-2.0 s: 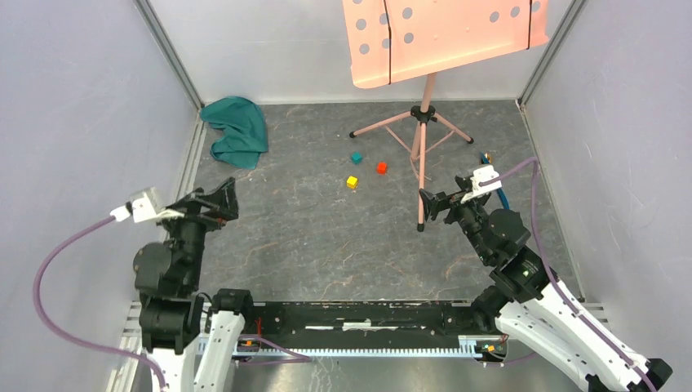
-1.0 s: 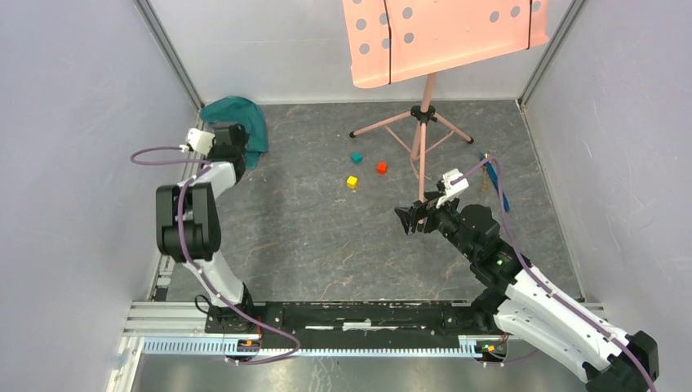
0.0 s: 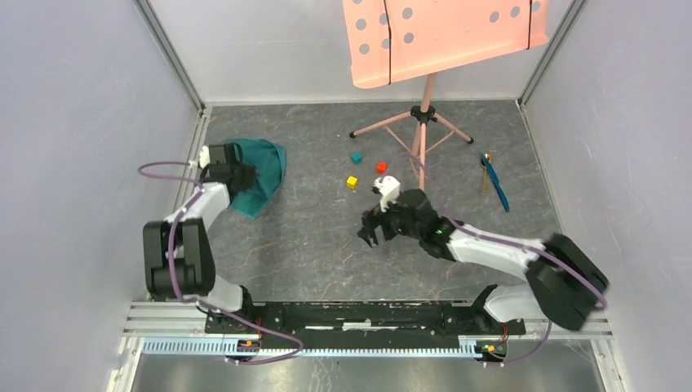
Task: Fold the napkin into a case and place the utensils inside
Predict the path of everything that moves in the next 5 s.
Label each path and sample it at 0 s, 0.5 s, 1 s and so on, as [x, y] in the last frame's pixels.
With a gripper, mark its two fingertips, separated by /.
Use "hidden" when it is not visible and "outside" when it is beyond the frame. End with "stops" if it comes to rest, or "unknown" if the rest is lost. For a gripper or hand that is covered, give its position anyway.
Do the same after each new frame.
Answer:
teal cloth napkin: [254, 174] [254, 210] [266, 226] [307, 246] [307, 246] [307, 245] [305, 241] [277, 203] [273, 207] [277, 230] [280, 226]
small yellow cube: [351, 182] hidden hidden hidden hidden [359, 166] [359, 166] hidden hidden [359, 166] [359, 166]
robot's left gripper: [255, 172]/[255, 172] [248, 211]/[248, 211] [278, 222]/[278, 222] [331, 249]/[334, 248] [288, 222]/[308, 209] [293, 222]/[304, 214] [292, 217]/[292, 217] [227, 175]/[227, 175] [172, 163]/[172, 163] [215, 163]/[244, 152] [229, 193]/[255, 175]
robot's right gripper: [359, 232]/[378, 215] [317, 201]/[339, 194] [331, 181]/[355, 177] [336, 184]/[359, 172] [329, 202]/[346, 189] [312, 202]/[322, 192] [316, 195]/[316, 195] [324, 160]/[324, 160] [314, 164]/[314, 164] [316, 156]/[331, 143] [304, 196]/[322, 177]

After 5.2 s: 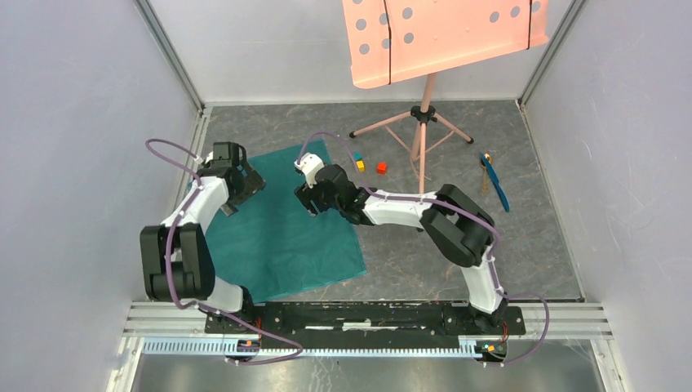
teal cloth napkin: [281, 224] [282, 217] [284, 209] [281, 202] [276, 195] [271, 189] [271, 189] [274, 189] [276, 192] stops
robot's left gripper: [239, 207]/[260, 189] [256, 189]/[272, 169] [260, 172]/[277, 153] [201, 181]/[214, 160] [213, 169]/[213, 169] [202, 119]/[213, 111] [230, 167]/[251, 151] [247, 215]/[265, 195] [251, 233]/[268, 212] [239, 214]/[260, 195] [233, 206]/[257, 190]
robot's right gripper: [305, 201]/[320, 186] [315, 186]/[326, 180] [325, 175]/[336, 168] [326, 186]/[337, 178] [326, 185]/[337, 177] [317, 157]/[332, 148] [320, 141]/[332, 134] [308, 191]/[319, 182] [322, 219]/[329, 214] [326, 235]/[347, 223] [342, 242]/[362, 243]

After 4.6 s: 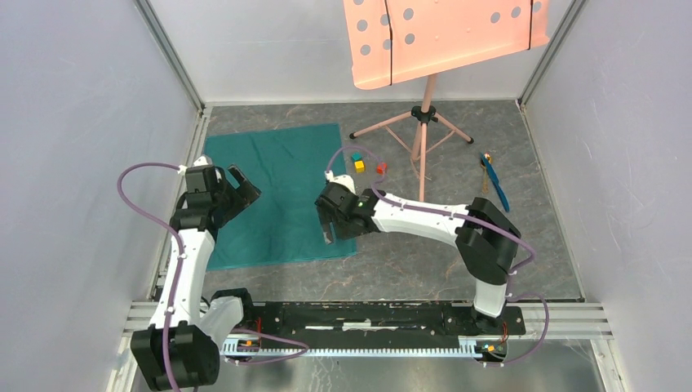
robot's left gripper: [236, 210]/[258, 191] [234, 205]/[259, 190] [244, 208]/[271, 197] [243, 209]/[270, 197] [240, 210]/[268, 198] [246, 241]/[266, 223] [245, 273]/[254, 260] [248, 276]/[254, 264] [251, 278]/[259, 263] stops
robot's right gripper: [332, 237]/[356, 230] [345, 245]/[364, 247] [345, 247]/[359, 250] [347, 249]/[357, 252] [353, 250]/[353, 250] [375, 219]/[375, 219] [382, 201]/[382, 201] stops

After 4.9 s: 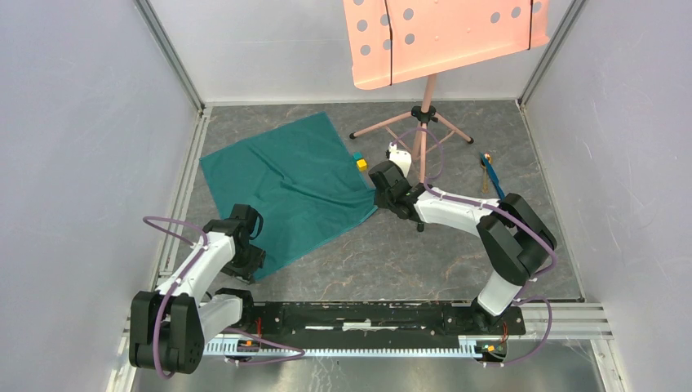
teal cloth napkin: [288, 192] [287, 191] [287, 179] [249, 238] [260, 250] [285, 203] [286, 172] [276, 170] [255, 206] [267, 229] [289, 200]
robot's left gripper: [252, 281]/[258, 267] [253, 269]/[253, 269] [239, 226]/[239, 226] [138, 211]/[138, 211] [157, 153]/[157, 153] [220, 124]/[220, 124] [231, 122]/[231, 122] [216, 114]/[216, 114] [141, 159]/[141, 159] [166, 111]/[166, 111] [236, 137]/[236, 137]
robot's right gripper: [381, 196]/[381, 196] [380, 196]/[380, 196] [361, 204]/[361, 204] [352, 214]/[352, 214] [349, 180]/[349, 180] [354, 146]/[354, 146] [345, 143]/[345, 143] [344, 157]/[344, 157] [368, 187]/[368, 187] [345, 157]/[345, 157] [346, 141]/[346, 141]

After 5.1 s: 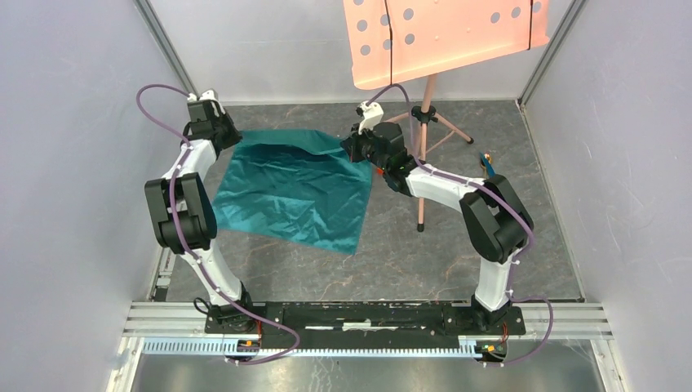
robot's left gripper: [241, 135]/[241, 135] [241, 144]/[241, 144] [236, 166]/[236, 166] [229, 182]/[229, 182] [218, 192]/[218, 192] [219, 198]/[219, 198] [218, 198]/[218, 198] [214, 201]/[214, 201] [216, 202]/[216, 202] [215, 206]/[215, 206] [212, 209]/[212, 209]
robot's right gripper: [342, 142]/[342, 142] [341, 148]/[341, 148] [334, 176]/[334, 176] [342, 198]/[342, 198] [345, 220]/[345, 220] [345, 226]/[345, 226] [344, 229]/[344, 229] [343, 232]/[343, 232] [344, 237]/[344, 237] stops

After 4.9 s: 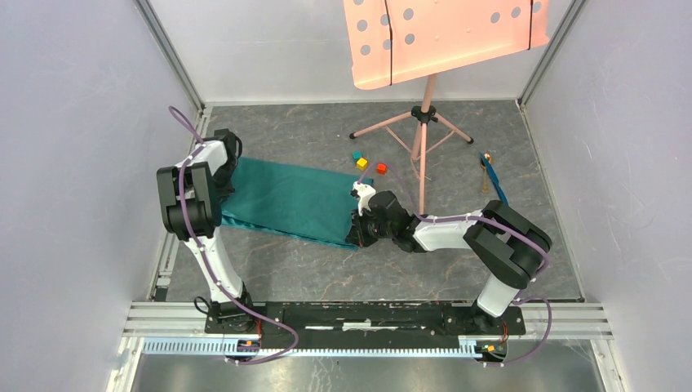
robot's left gripper: [212, 209]/[212, 209] [204, 209]/[216, 208] [228, 194]/[251, 185] [243, 177]/[258, 161] [240, 164]/[251, 147] [233, 153]/[243, 134] [232, 151]/[248, 131] [255, 179]/[274, 162] [255, 178]/[276, 162] [227, 188]/[248, 169] [211, 185]/[230, 167]
robot's right gripper: [346, 239]/[346, 239] [343, 248]/[354, 241] [343, 211]/[356, 203] [354, 194]/[362, 191] [355, 182]/[363, 179] [356, 173]/[367, 169] [349, 179]/[366, 172] [364, 183]/[370, 182] [366, 181]/[366, 181] [362, 179]/[371, 177] [355, 206]/[369, 199]

